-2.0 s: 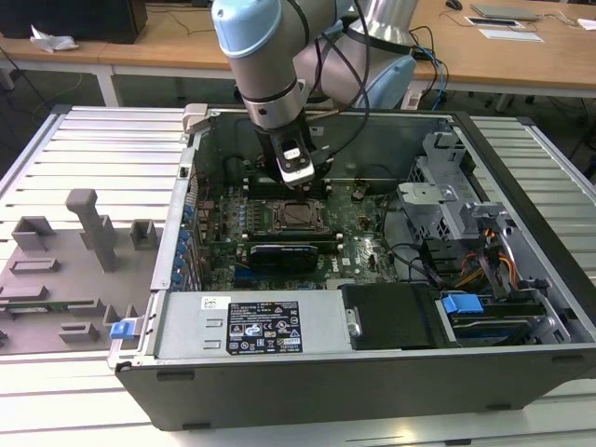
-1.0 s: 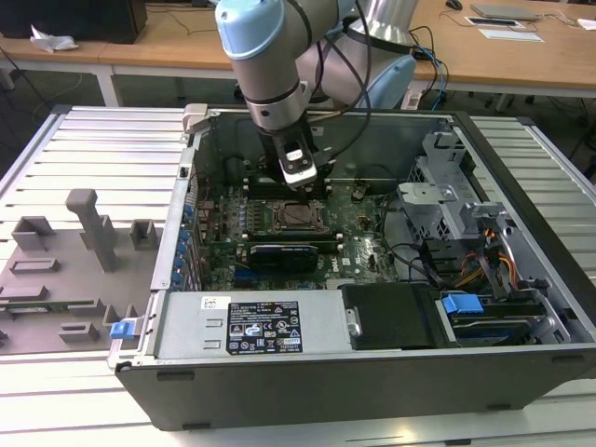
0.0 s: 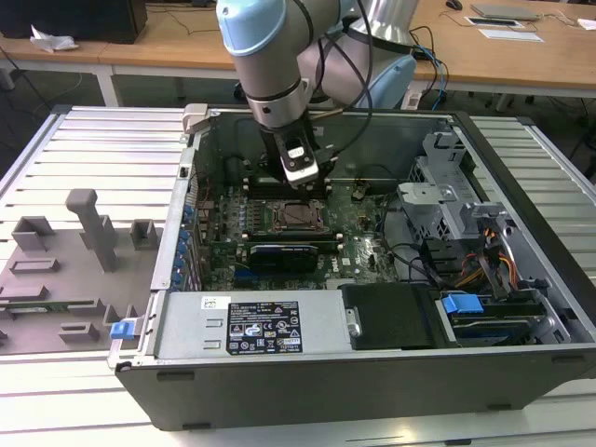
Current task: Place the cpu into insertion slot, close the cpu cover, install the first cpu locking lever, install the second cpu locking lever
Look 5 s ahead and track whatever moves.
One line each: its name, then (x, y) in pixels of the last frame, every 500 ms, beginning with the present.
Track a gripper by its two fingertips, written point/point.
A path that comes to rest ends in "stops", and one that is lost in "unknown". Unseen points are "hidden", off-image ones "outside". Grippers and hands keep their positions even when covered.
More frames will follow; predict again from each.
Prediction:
gripper: (308, 198)/(307, 198) (308, 198)/(308, 198) (309, 196)/(308, 196) (309, 195)/(309, 195) (303, 197)/(303, 197) (294, 199)/(294, 199) (295, 202)/(294, 202) (295, 209)/(295, 209) (295, 213)/(295, 213) stops

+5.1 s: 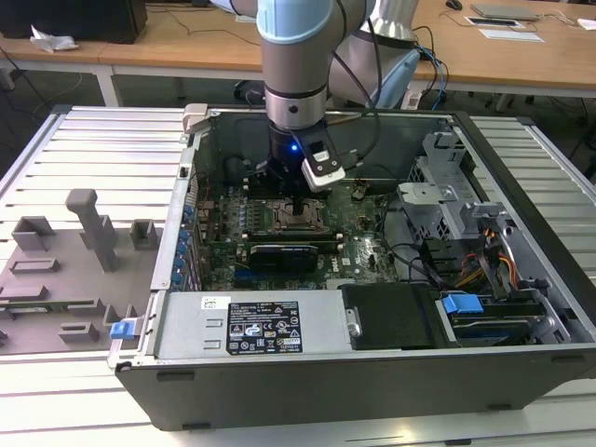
gripper: (300, 213)/(299, 213) (300, 208)/(300, 208) (300, 204)/(300, 204) (300, 204)/(300, 204) (300, 204)/(300, 204) (300, 203)/(300, 203) (301, 207)/(301, 207) (302, 217)/(301, 217) (297, 219)/(296, 219) (293, 221)/(293, 221) (290, 224)/(290, 224)

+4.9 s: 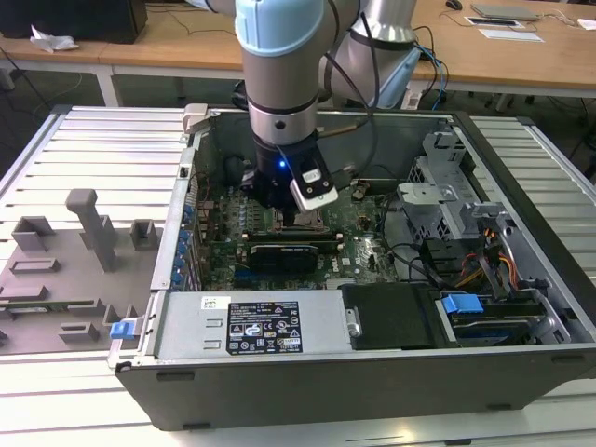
gripper: (291, 223)/(290, 223) (288, 225)/(287, 225) (285, 226)/(284, 226) (282, 228)/(281, 228) (280, 229)/(280, 229) (280, 231)/(279, 231) (277, 231)/(276, 231) (276, 229)/(275, 229) stops

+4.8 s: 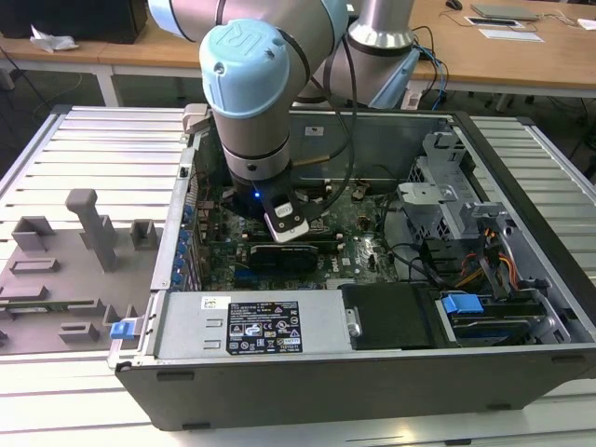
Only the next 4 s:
gripper: (272, 229)/(272, 229) (272, 230)/(271, 230) (272, 225)/(271, 225) (273, 222)/(273, 222) (281, 224)/(281, 224) (295, 225)/(295, 225) (301, 217)/(300, 216) (300, 210)/(300, 210) (300, 207)/(300, 207)

